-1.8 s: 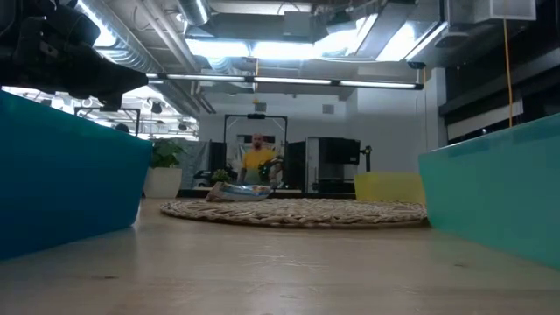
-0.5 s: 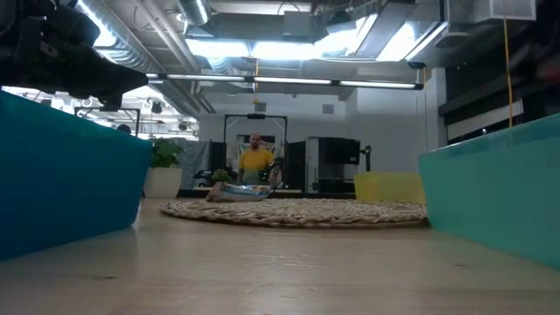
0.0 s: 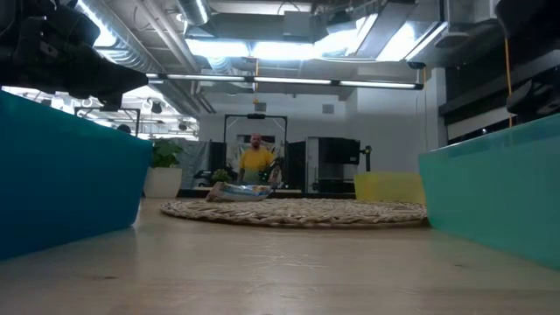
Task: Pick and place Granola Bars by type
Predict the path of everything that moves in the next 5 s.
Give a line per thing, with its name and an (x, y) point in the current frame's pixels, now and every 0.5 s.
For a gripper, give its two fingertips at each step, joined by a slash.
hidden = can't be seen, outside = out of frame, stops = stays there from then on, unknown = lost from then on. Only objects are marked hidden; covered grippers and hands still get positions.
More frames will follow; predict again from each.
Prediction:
blue and white wrapped granola bar: (239, 192) (239, 192) (239, 192) (239, 192) (239, 192) (239, 192) (239, 192) (239, 192) (241, 191) (247, 164) (286, 87)
robot's right gripper: outside outside outside/(548, 65) outside (289, 28)/(285, 43) (254, 82)/(252, 94) (244, 141)/(241, 147) (237, 178)/(236, 180) (234, 189)/(233, 192) (233, 164)/(233, 165) (277, 82)/(277, 83)

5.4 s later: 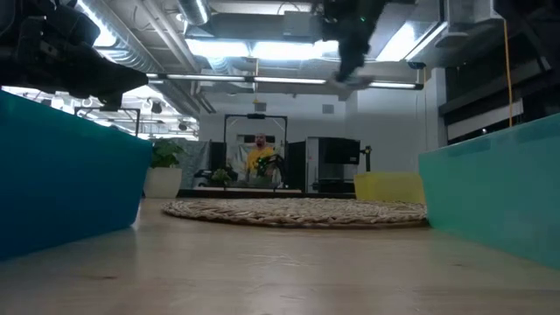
blue and white wrapped granola bar: (350, 83) (391, 141) (395, 177) hidden hidden hidden hidden hidden hidden hidden hidden
robot's right gripper: (337, 81)/(337, 81) (378, 141)/(378, 142) (401, 176)/(402, 176) (386, 116)/(392, 122) outside outside (461, 61)/(449, 68) (458, 82)/(447, 88) stops

